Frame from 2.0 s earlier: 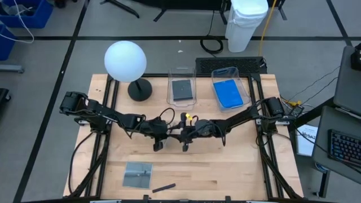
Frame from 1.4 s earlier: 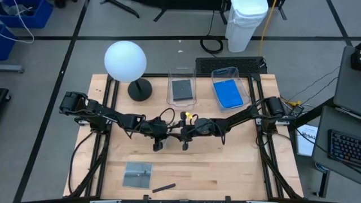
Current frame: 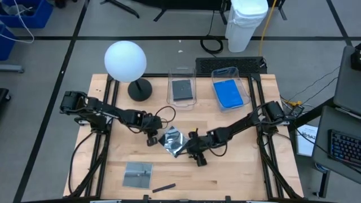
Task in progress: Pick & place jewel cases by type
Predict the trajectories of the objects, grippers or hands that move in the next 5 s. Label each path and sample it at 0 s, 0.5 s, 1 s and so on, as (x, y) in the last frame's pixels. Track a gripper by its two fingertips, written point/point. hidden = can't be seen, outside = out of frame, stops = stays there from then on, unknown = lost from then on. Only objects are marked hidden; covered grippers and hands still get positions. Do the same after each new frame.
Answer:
gray jewel case with black spine: (173, 141) (174, 140) (172, 139) (171, 136) (171, 134) stops
robot's left gripper: (157, 133)/(157, 134) (162, 134)/(162, 135) (163, 135)/(163, 136) (163, 136)/(163, 137) (165, 144)/(165, 145) (166, 141)/(166, 142) (166, 141)/(166, 142) (168, 140)/(168, 141) (163, 133)/(163, 134) (160, 119)/(159, 127) (172, 116)/(169, 122)
robot's right gripper: (189, 157)/(187, 150) (182, 147)/(181, 141) (180, 149)/(179, 143) (178, 141)/(177, 135) (178, 130)/(177, 125) (176, 134)/(175, 129) (175, 138)/(174, 132) stops

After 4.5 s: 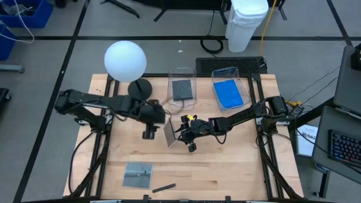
gray jewel case with black spine: (170, 133) (170, 133) (170, 133) (170, 133) (168, 133) (166, 133) (166, 134) (165, 133) (161, 131) (156, 130) (156, 130)
robot's left gripper: (160, 119)/(159, 127) (172, 116)/(169, 122) (172, 116)/(168, 121) (171, 119)/(167, 124) (169, 117)/(165, 123) (166, 115)/(164, 121) (168, 112)/(172, 118) (168, 116)/(172, 121) (168, 116)/(172, 121) (167, 117)/(171, 122) (146, 123)/(151, 128)
robot's right gripper: (175, 138)/(174, 133) (175, 138)/(174, 133) (175, 138)/(174, 133) (176, 141)/(175, 135) (174, 140)/(173, 134) (173, 140)/(171, 134) (171, 138)/(170, 132) (171, 136)/(169, 130) (172, 131)/(170, 125) (160, 130)/(159, 129) (170, 141)/(168, 139)

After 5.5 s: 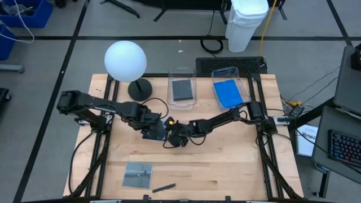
robot's left gripper: (137, 127)/(142, 130) (146, 134)/(151, 135) (146, 132)/(151, 133) (138, 127)/(143, 129) (147, 129)/(152, 129) (147, 130)/(151, 130) (147, 130)/(151, 131) (147, 130)/(151, 131) (148, 129)/(152, 130) (150, 126)/(153, 127) (151, 125)/(155, 125)
robot's right gripper: (168, 136)/(164, 130) (169, 134)/(166, 129) (170, 135)/(167, 129) (170, 134)/(166, 128) (169, 134)/(166, 128) (165, 131)/(162, 125) (165, 131)/(162, 125) (164, 131)/(164, 130) (164, 131)/(164, 131) (165, 130)/(165, 130) (164, 128)/(164, 128)

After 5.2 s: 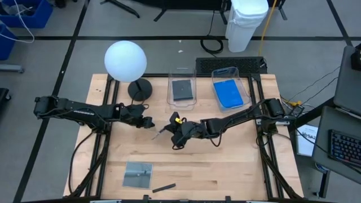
gray jewel case with black spine: (161, 131) (165, 140) (168, 146) (168, 146) (166, 144) (170, 145) (175, 147) (173, 143) stops
robot's left gripper: (152, 125)/(155, 126) (153, 125)/(156, 126) (151, 129)/(154, 130) (149, 134)/(153, 135) (155, 136)/(158, 138) (154, 140)/(158, 142) (154, 138)/(158, 140) (155, 133)/(159, 134) (162, 134)/(165, 136) stops
robot's right gripper: (165, 126)/(165, 126) (173, 123)/(173, 123) (190, 157)/(189, 155) (180, 158)/(176, 151) (178, 148)/(176, 141) (182, 140)/(180, 133) (188, 159)/(185, 151) (184, 147)/(182, 140) (182, 142)/(181, 135) (180, 145)/(179, 138) (181, 147)/(180, 140)

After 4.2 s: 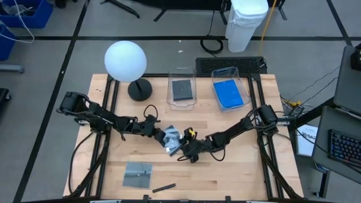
gray jewel case with black spine: (172, 140) (172, 141) (172, 141) (171, 140) (170, 137) (170, 135) (171, 135) (172, 134) (172, 134) (171, 134) (168, 133)
robot's left gripper: (162, 134)/(165, 136) (162, 134)/(166, 135) (162, 133)/(166, 135) (162, 133)/(166, 135) (162, 132)/(165, 134) (163, 132)/(166, 134) (164, 130)/(167, 132) (166, 123)/(169, 125) (167, 122)/(169, 124) (166, 122)/(169, 124) (160, 127)/(163, 129)
robot's right gripper: (180, 145)/(179, 137) (181, 146)/(180, 138) (182, 147)/(180, 140) (182, 151)/(180, 144) (177, 140)/(176, 133) (171, 137)/(170, 130) (170, 136)/(170, 128) (171, 137)/(170, 129) (171, 136)/(170, 129) (171, 135)/(170, 128) (169, 132)/(170, 124)

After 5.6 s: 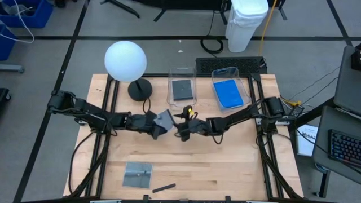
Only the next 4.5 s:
shiny silver-blue jewel case: (138, 175) (138, 175) (138, 175) (138, 175) (138, 175) (138, 175) (138, 175) (147, 164) (156, 153) (164, 144)
robot's left gripper: (166, 130)/(168, 132) (165, 131)/(166, 135) (152, 125)/(153, 131) (147, 123)/(151, 127) (149, 140)/(151, 144) (135, 171)/(138, 175) (131, 179)/(134, 183) (162, 148)/(165, 152) (157, 149)/(158, 152) (138, 147)/(140, 150)
robot's right gripper: (173, 124)/(173, 116) (183, 136)/(182, 128) (200, 133)/(200, 124) (183, 131)/(183, 123) (180, 138)/(179, 131) (183, 154)/(180, 147) (186, 159)/(183, 152) (187, 161)/(183, 155) (184, 150)/(181, 143) (180, 147)/(177, 141)

